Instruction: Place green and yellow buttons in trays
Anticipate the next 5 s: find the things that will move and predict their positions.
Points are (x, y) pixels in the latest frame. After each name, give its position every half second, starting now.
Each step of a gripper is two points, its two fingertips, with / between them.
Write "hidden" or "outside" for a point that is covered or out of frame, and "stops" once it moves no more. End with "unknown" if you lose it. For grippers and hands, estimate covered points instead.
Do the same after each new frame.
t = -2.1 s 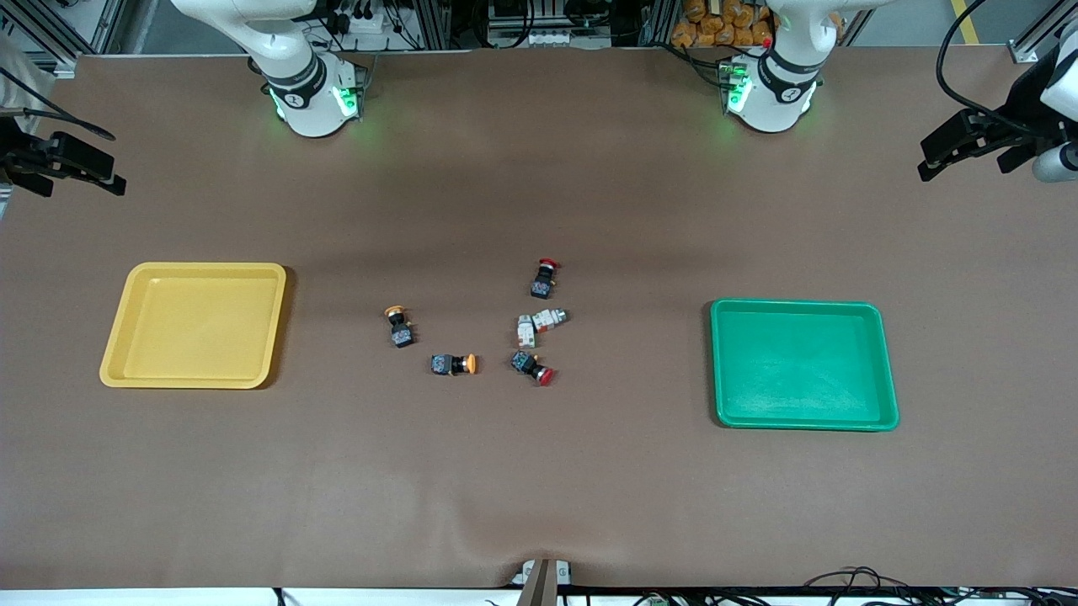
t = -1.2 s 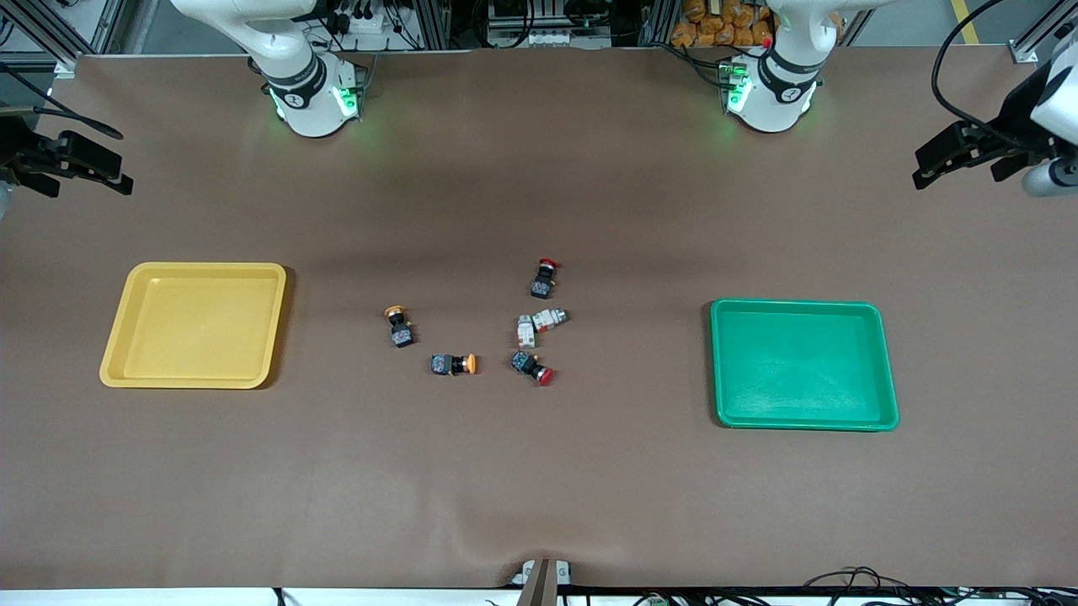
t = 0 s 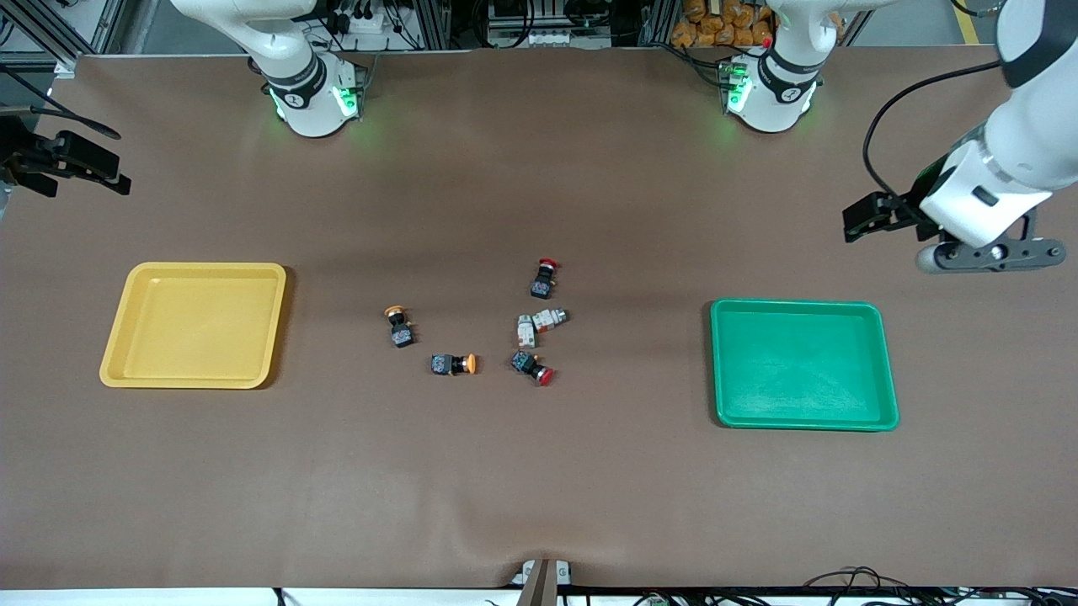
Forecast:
robot's left gripper: (849, 238)/(915, 235) (831, 255)/(895, 251) (817, 269)/(880, 261) (781, 301)/(838, 283) (735, 330)/(785, 304) (704, 350)/(746, 320) (683, 361)/(719, 325) (652, 375)/(676, 334) (601, 363)/(617, 321) (567, 348)/(575, 306) (567, 349)/(569, 306)
robot's right gripper: (60, 191)/(127, 188) (59, 190)/(126, 188) (59, 190)/(127, 188) (59, 190)/(127, 188) (59, 190)/(127, 188) (72, 189)/(138, 186) (152, 243)/(209, 239) (239, 318)/(292, 309) (322, 353)/(369, 339) (359, 350)/(403, 335) (381, 344)/(422, 329)

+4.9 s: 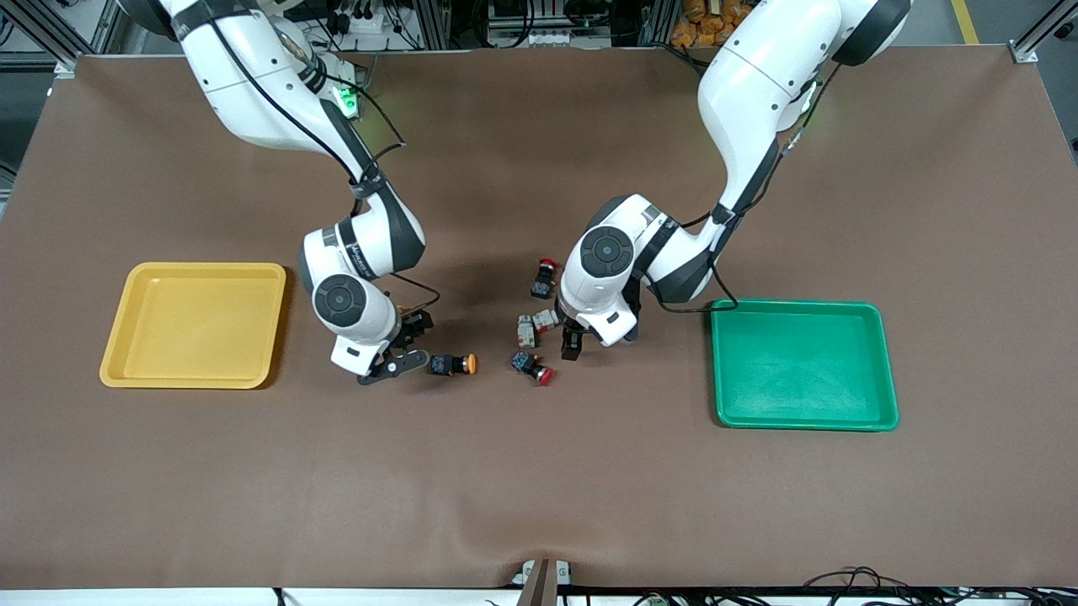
yellow-capped black push button: (399, 327) (399, 327) (394, 327) (319, 327) (244, 328) (177, 329) (203, 333) hidden hidden (205, 333) (205, 333)
white-bodied push button: (549, 318) (549, 318) (549, 318) hidden hidden hidden hidden hidden hidden (723, 350) (779, 341)
robot's left gripper: (567, 349)/(570, 306) (565, 350)/(564, 307) (554, 342)/(550, 299) (548, 332)/(541, 294) (550, 334)/(543, 296) (547, 335)/(541, 300) (544, 330)/(540, 305) (563, 333)/(562, 318) (621, 349)/(622, 332) (700, 362)/(703, 345) (774, 351)/(781, 335)
robot's right gripper: (378, 345)/(420, 330) (390, 341)/(419, 330) (389, 337)/(408, 330) (311, 345)/(331, 340) (193, 348)/(213, 341) (168, 342)/(192, 330) (171, 354)/(211, 333) (200, 356)/(244, 338) (254, 358)/(301, 347) (327, 354)/(376, 354) (402, 356)/(448, 359)

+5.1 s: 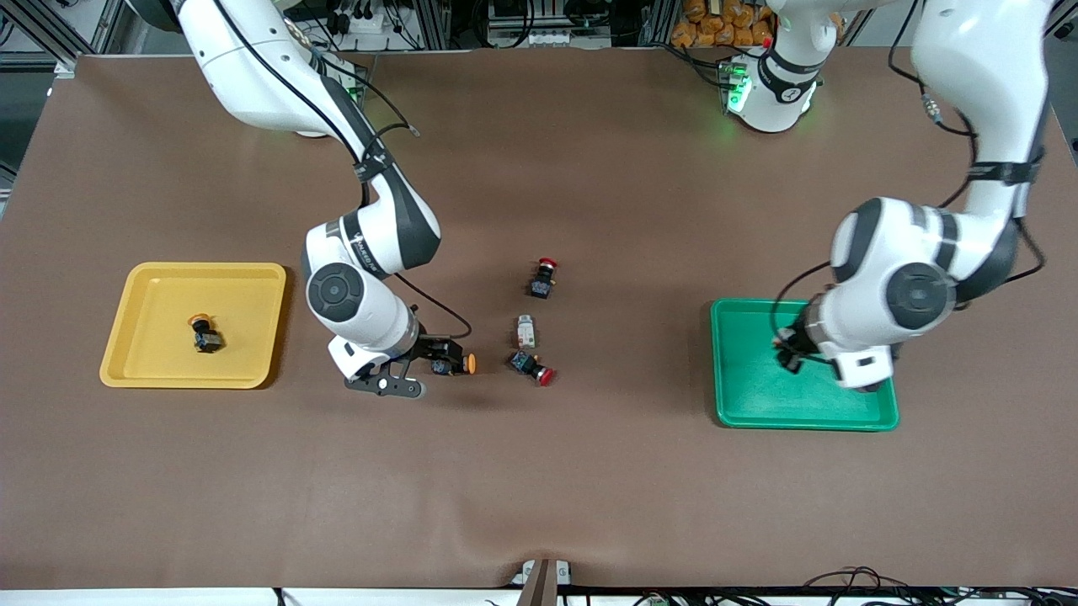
yellow-capped black push button: (453, 364) (453, 364) (453, 364) (453, 364) (449, 363) (421, 361) (394, 359) (261, 356) (230, 357) (227, 345) (226, 339)
white-bodied push button: (788, 340) (858, 327) (875, 330) (861, 357) (839, 364) stops
robot's left gripper: (784, 349)/(792, 334) (848, 336)/(859, 323) (863, 334)/(874, 324) (845, 361)/(856, 352) (837, 373)/(862, 354) (781, 373)/(811, 343) (701, 365)/(729, 330) (608, 347)/(643, 319) (555, 354)/(593, 330) (517, 349)/(557, 329) (511, 344)/(550, 328)
robot's right gripper: (405, 354)/(451, 360) (410, 343)/(442, 373) (425, 337)/(448, 373) (440, 341)/(464, 375) (445, 344)/(465, 375) (448, 354)/(459, 369) (394, 354)/(409, 368) (253, 351)/(274, 358) (198, 342)/(222, 345) (203, 343)/(248, 346) (210, 342)/(256, 342)

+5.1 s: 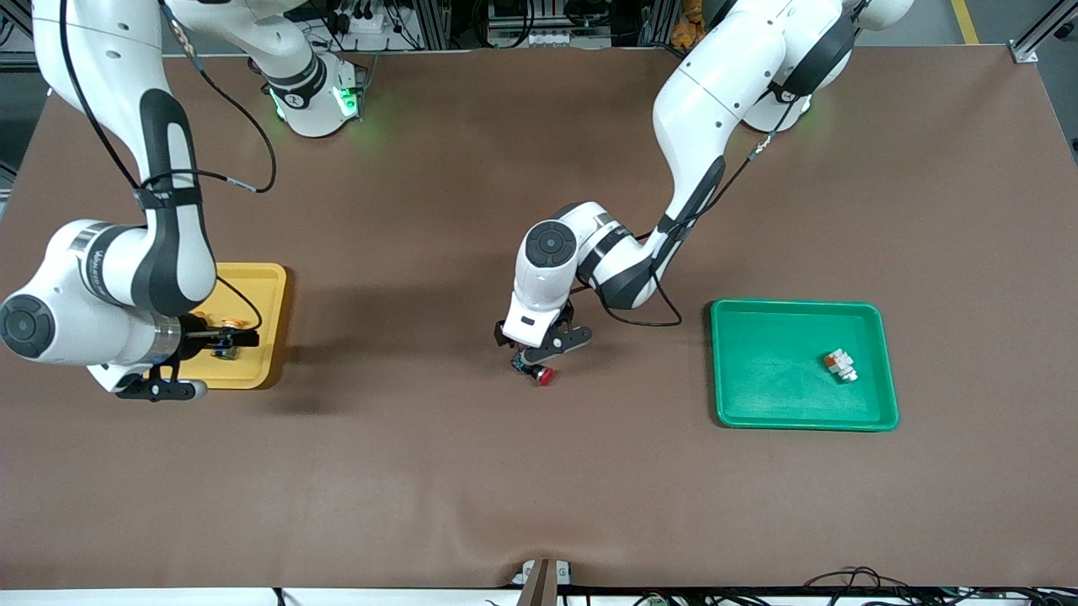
white-bodied push button: hidden hidden hidden (653, 359) (718, 362) (802, 371) (791, 385) (775, 387) stops
robot's left gripper: (511, 344)/(550, 329) (515, 341)/(538, 333) (524, 344)/(539, 338) (609, 363)/(626, 356) (730, 374)/(748, 367) (799, 379)/(816, 372) (780, 400)/(795, 394) (771, 398)/(793, 389) (792, 398)/(836, 381) (816, 387)/(867, 372) (853, 356)/(909, 340)
robot's right gripper: (209, 340)/(255, 340) (209, 315)/(252, 316) (191, 301)/(236, 300) (187, 284)/(235, 285) (153, 257)/(207, 258) (96, 202)/(157, 204) (97, 199)/(161, 200) (76, 198)/(143, 197) (62, 192)/(128, 193) stops

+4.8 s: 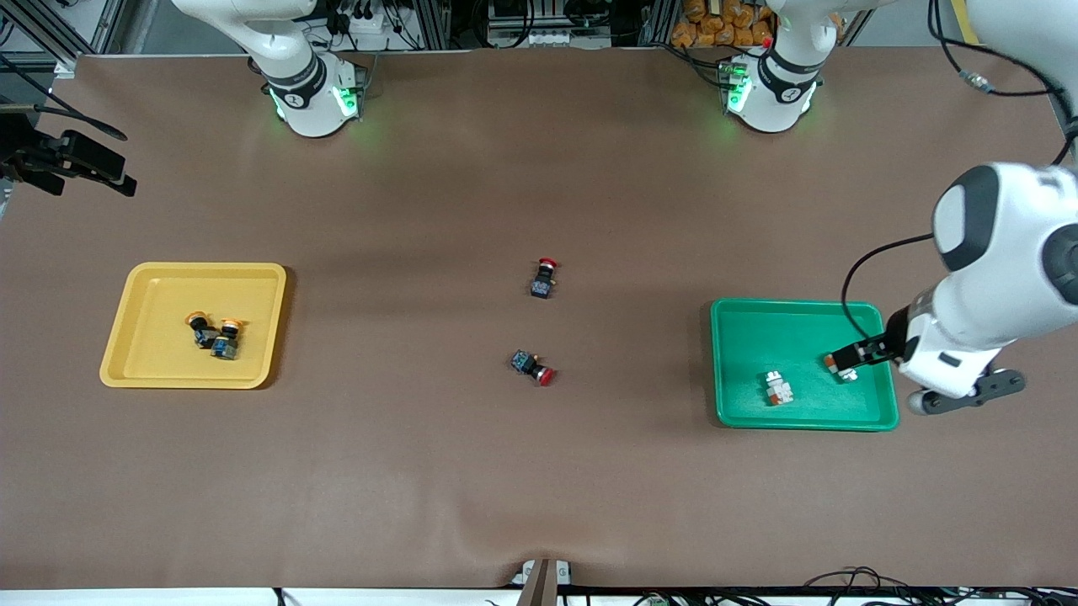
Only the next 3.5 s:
robot's left gripper: (840, 367)/(894, 351) (863, 337)/(924, 323) (902, 292)/(972, 279) (919, 262)/(994, 251) (901, 226)/(975, 216) (896, 197)/(968, 188) (922, 196)/(991, 189) (931, 194)/(1002, 187)

